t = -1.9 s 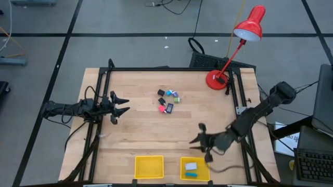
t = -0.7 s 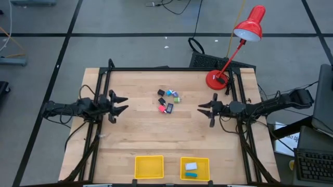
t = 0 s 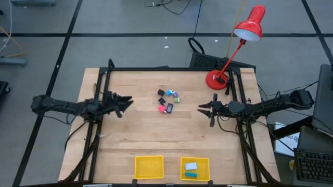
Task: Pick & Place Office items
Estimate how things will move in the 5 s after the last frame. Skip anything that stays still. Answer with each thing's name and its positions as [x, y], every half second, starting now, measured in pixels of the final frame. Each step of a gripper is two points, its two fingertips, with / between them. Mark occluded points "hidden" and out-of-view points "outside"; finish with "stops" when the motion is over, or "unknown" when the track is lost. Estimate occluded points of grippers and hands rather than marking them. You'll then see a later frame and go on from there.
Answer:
pink charger plug: [162, 109] [162, 109] hidden [163, 110] [163, 110] [163, 110] [160, 117] [151, 143] [144, 160] [142, 165] [145, 168]
robot's left gripper: [133, 97]/[134, 101] [154, 100]/[157, 106] [164, 103]/[165, 112] [162, 104]/[163, 111] [162, 106]/[163, 111] [162, 105]/[164, 111] [162, 110]/[163, 117] [153, 141]/[152, 149] [146, 159]/[145, 167] [141, 160]/[140, 168] [143, 162]/[143, 171]

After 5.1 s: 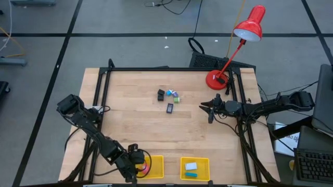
robot's left gripper: [143, 162]/[143, 171] [144, 161]/[144, 169] [155, 128]/[157, 133] [156, 99]/[160, 106] [157, 89]/[161, 98] [160, 94]/[162, 103] [162, 96]/[164, 105] [162, 96]/[163, 103] [161, 97]/[163, 102] [160, 98]/[162, 103] [160, 100]/[162, 106]

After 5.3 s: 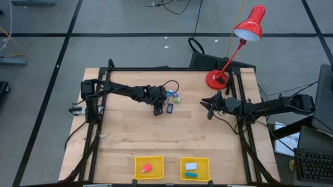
robot's left gripper: [161, 100]/[162, 106] [161, 101]/[162, 105] [163, 100]/[164, 105] [159, 117]/[159, 121] [144, 122]/[148, 128] [142, 123]/[149, 129] [142, 126]/[146, 129] [144, 132]/[146, 136] [143, 154]/[143, 160] [142, 160]/[143, 165] [143, 157]/[145, 166]

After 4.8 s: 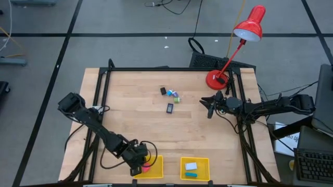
robot's left gripper: [143, 159]/[143, 164] [144, 156]/[146, 167] [151, 156]/[153, 166] [163, 131]/[164, 142] [167, 103]/[172, 110] [169, 102]/[173, 108] [162, 106]/[165, 110] [153, 112]/[155, 113] [149, 114]/[152, 118] [148, 113]/[151, 122] [150, 115]/[151, 122]

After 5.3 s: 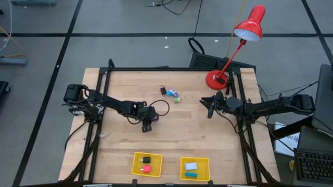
dark blue eraser: [156, 117] [161, 113] [167, 108] [172, 103] [171, 105] [170, 106] [170, 107] [180, 126] [191, 146] [202, 165] [201, 167]
robot's left gripper: [150, 116]/[151, 120] [160, 104]/[160, 109] [168, 99]/[167, 104] [170, 99]/[169, 104] [169, 99]/[169, 103] [169, 101]/[169, 106] [169, 104]/[170, 111] [158, 106]/[157, 115] [142, 94]/[143, 102] [139, 90]/[140, 98] [139, 91]/[140, 97]
robot's right gripper: [200, 101]/[201, 99] [200, 100]/[201, 98] [199, 99]/[200, 97] [181, 106]/[183, 101] [173, 107]/[175, 101] [173, 105]/[174, 102] [174, 107]/[174, 106] [181, 106]/[181, 105] [193, 137]/[192, 135] [205, 164]/[203, 162] [206, 168]/[205, 166]

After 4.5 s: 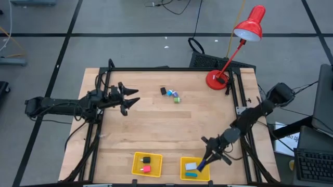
robot's left gripper: [139, 90]/[140, 98] [139, 91]/[140, 97] [139, 91]/[140, 97] [142, 92]/[143, 97] [155, 93]/[159, 101] [161, 83]/[168, 89] [153, 85]/[160, 92] [145, 93]/[151, 100] [162, 91]/[163, 101] [164, 90]/[164, 99] [162, 94]/[163, 103]
robot's right gripper: [205, 164]/[203, 162] [206, 168]/[205, 166] [204, 166]/[201, 163] [196, 149]/[194, 146] [185, 105]/[186, 102] [185, 106]/[186, 103] [185, 107]/[186, 104] stops

